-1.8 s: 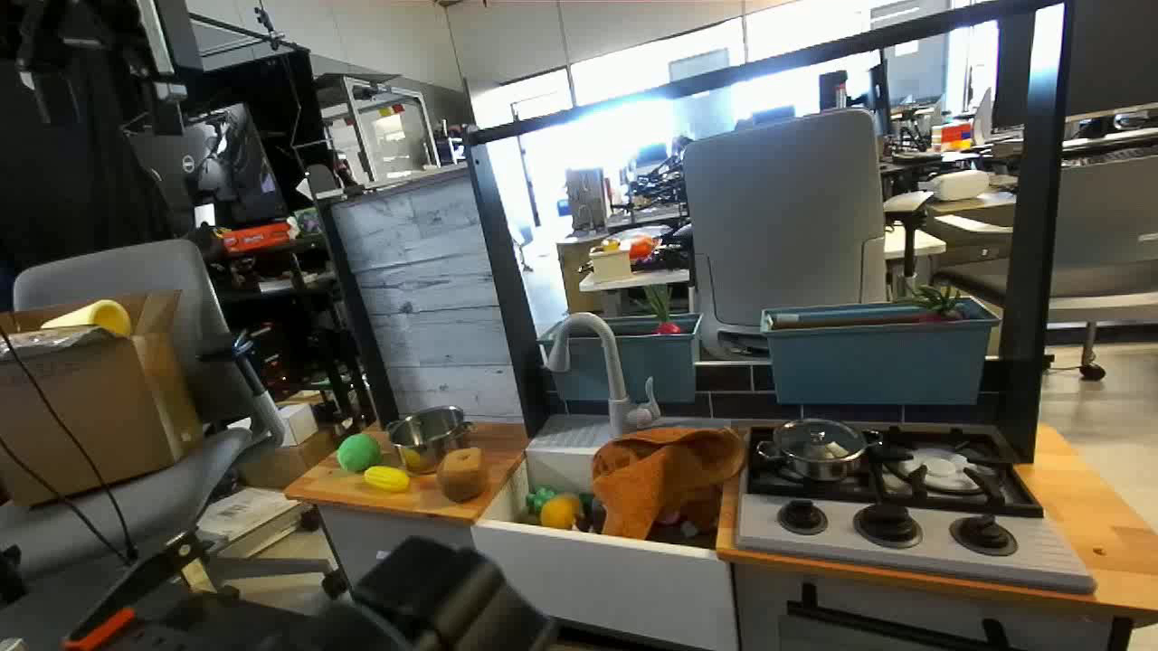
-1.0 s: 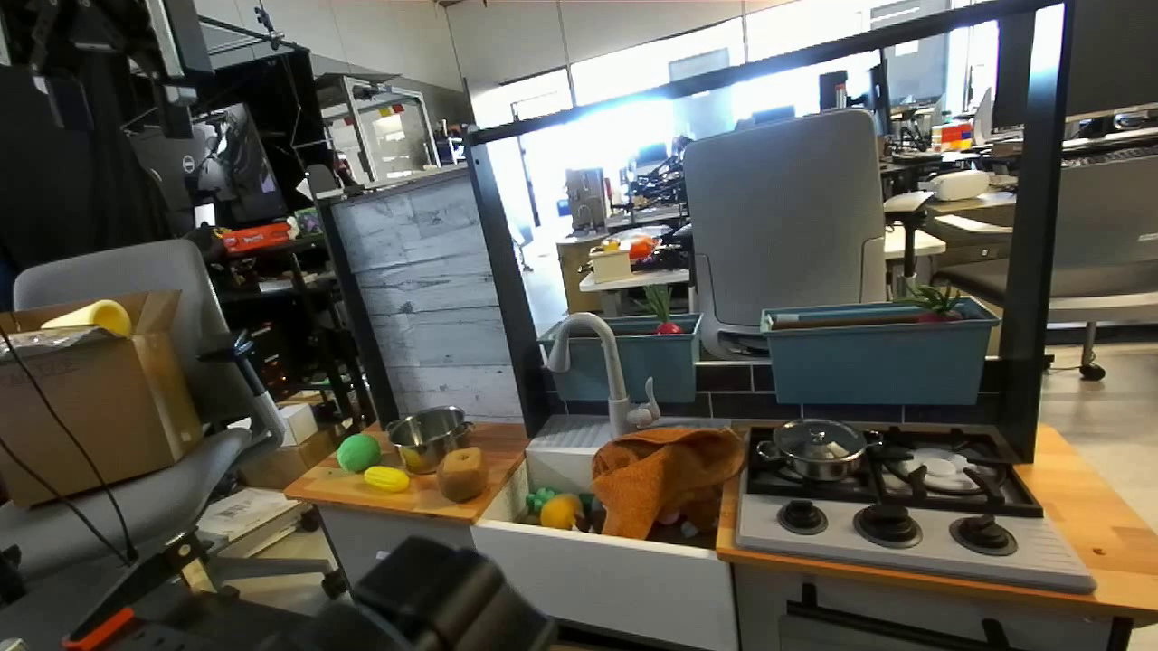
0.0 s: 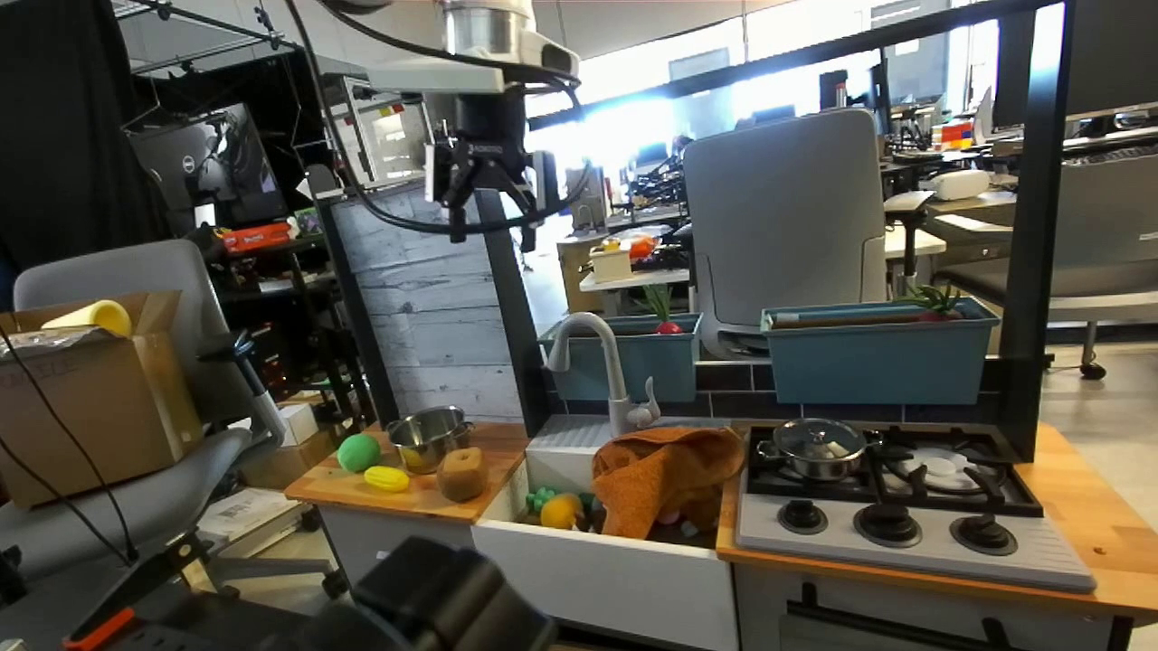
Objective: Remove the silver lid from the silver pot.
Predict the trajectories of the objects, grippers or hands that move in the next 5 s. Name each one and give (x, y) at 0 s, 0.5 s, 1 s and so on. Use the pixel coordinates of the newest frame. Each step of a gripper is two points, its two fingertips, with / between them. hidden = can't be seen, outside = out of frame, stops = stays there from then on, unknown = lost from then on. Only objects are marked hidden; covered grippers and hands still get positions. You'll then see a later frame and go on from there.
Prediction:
gripper: (525, 250)/(459, 243) (630, 291)/(572, 276) (726, 327)/(669, 305) (747, 374)/(696, 344) (760, 390)/(717, 355) (787, 412)/(751, 375) (843, 432)/(811, 393) (847, 450)/(821, 410) (821, 447)/(798, 408) (807, 446)/(792, 407) (802, 448)/(791, 409)

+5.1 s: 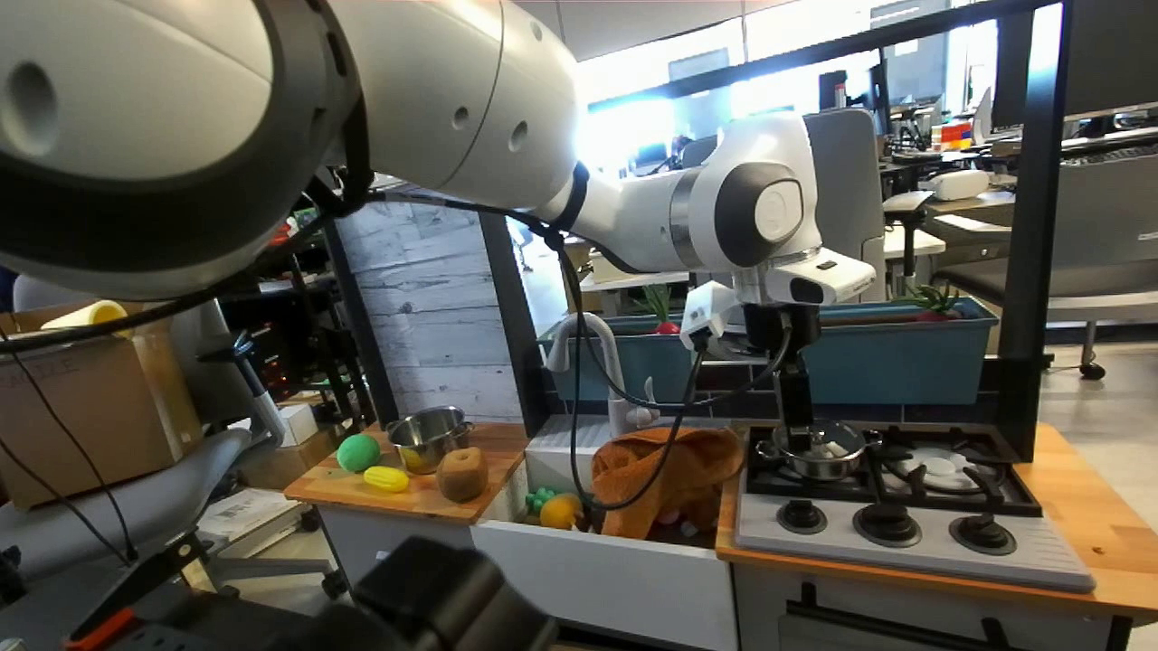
gripper: (802, 448)/(791, 409) (806, 459)/(802, 419) (827, 476)/(839, 434) (831, 427)/(848, 383) (810, 450)/(837, 410) (803, 464)/(836, 426) (802, 464)/(837, 427) (804, 465)/(839, 426) (802, 485)/(839, 445) (814, 474)/(834, 452) (828, 458)/(830, 455)

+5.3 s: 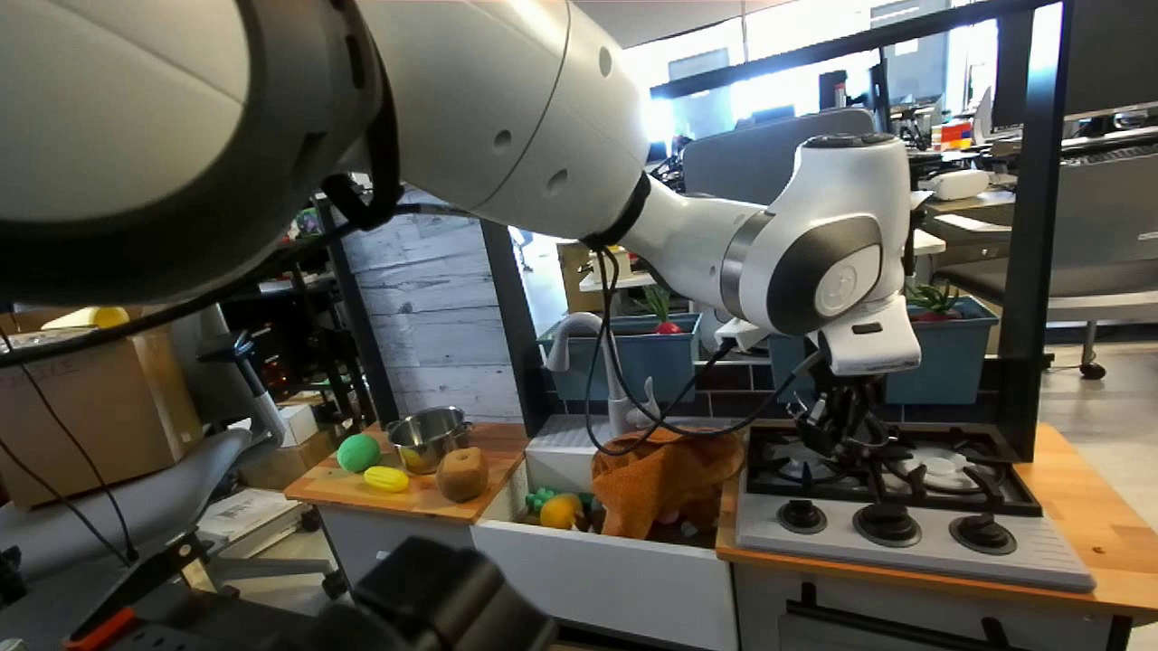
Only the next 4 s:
silver pot lid: (841, 423) (863, 413) hidden hidden (972, 490) (970, 488) (975, 488) (980, 479) (973, 468)
small silver pot with black handles: (840, 436) (862, 426) (899, 445) (938, 467) (944, 490) (939, 488) (938, 488) (936, 482) (934, 476)
gripper: (843, 451)/(843, 451) (876, 429)/(876, 429) (919, 411)/(919, 411) (956, 483)/(956, 483) (955, 511)/(955, 511) (953, 511)/(953, 511) (947, 518)/(956, 510) (928, 535)/(954, 502) (900, 580)/(941, 519)

